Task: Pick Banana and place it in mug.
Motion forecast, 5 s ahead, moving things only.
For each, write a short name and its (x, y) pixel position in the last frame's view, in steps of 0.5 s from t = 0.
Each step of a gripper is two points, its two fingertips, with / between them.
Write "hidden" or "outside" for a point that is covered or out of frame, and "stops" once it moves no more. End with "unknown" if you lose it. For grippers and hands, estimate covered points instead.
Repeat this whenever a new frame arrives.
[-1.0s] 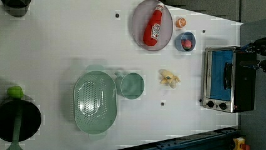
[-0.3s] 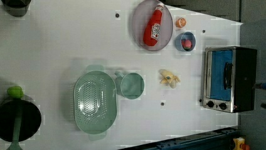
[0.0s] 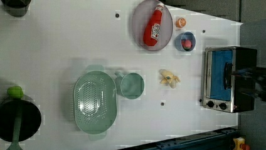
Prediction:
peeled toy banana: (169, 78) (169, 78) (169, 78) (169, 78) (171, 76) (188, 74) (220, 76) (220, 79) (180, 88) (147, 90) (131, 84)
black two-finger gripper: (232, 73)/(239, 91) (176, 84)/(189, 93) (165, 80)/(177, 87) (163, 81)/(172, 86) (163, 79)/(170, 83) (180, 79)/(187, 84) (210, 83)/(219, 87) (207, 86)/(217, 92) (168, 96)/(177, 102) (137, 97)/(144, 103) (128, 86)/(139, 99)

